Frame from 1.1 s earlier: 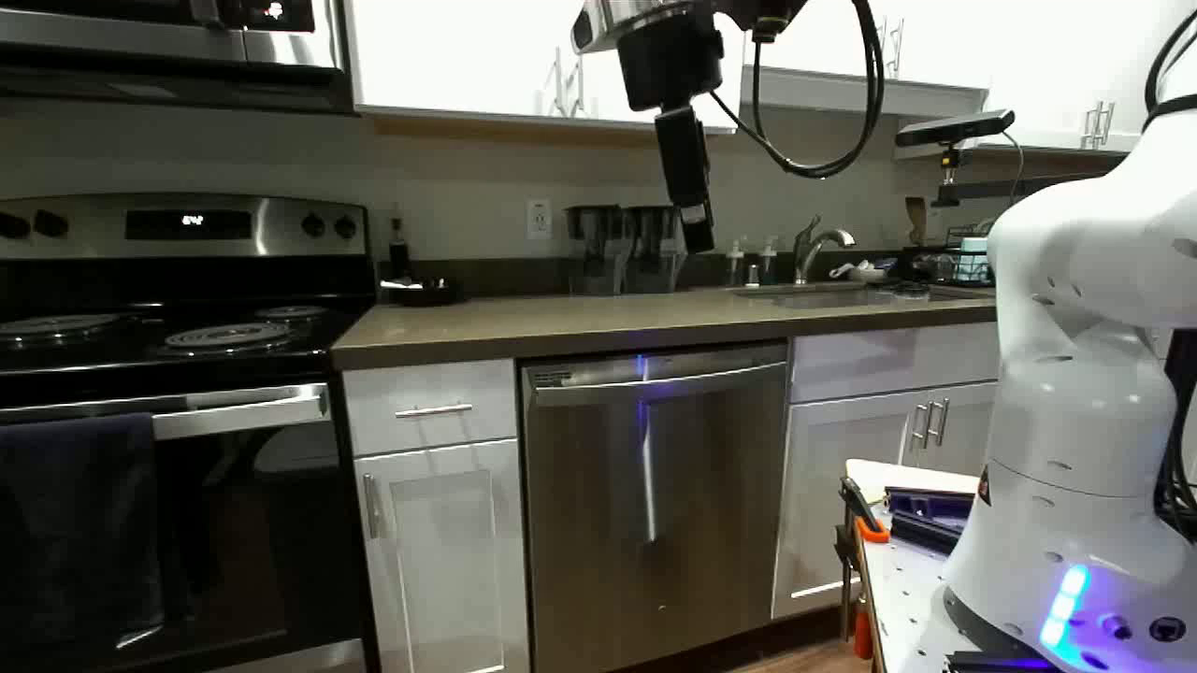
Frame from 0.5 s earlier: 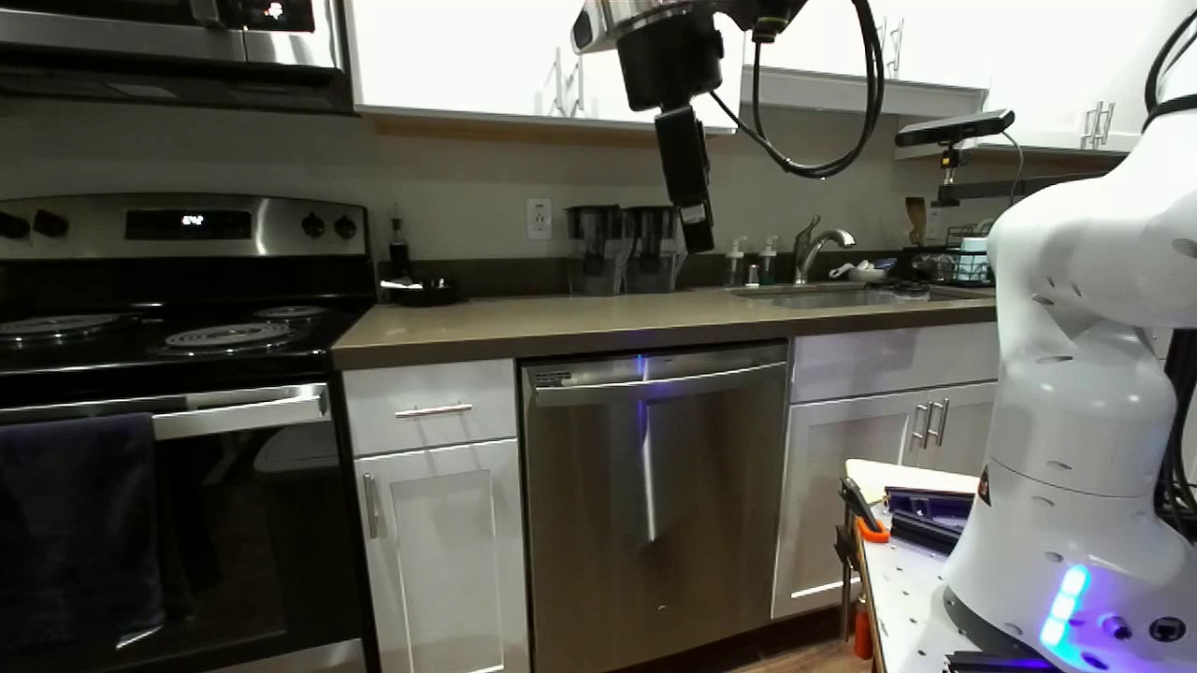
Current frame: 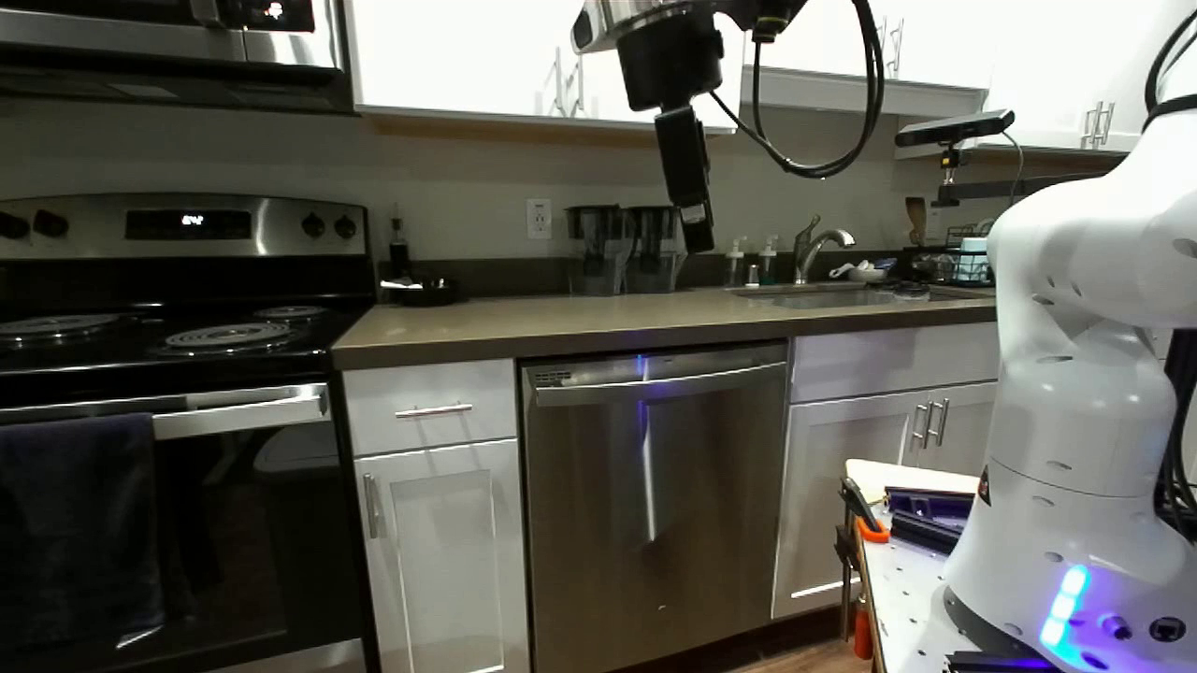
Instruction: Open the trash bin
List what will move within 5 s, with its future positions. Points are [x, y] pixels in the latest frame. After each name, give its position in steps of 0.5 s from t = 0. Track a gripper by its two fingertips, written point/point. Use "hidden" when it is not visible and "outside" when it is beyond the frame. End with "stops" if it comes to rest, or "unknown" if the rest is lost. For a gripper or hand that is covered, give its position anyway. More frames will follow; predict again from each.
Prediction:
gripper: [703, 229]/[700, 251] [664, 268]/[663, 300] [589, 327]/[599, 379] [555, 336]/[563, 391] [459, 408]/[467, 469] [392, 513]/[398, 575] [328, 584]/[324, 643] [313, 629]/outside outside outside outside

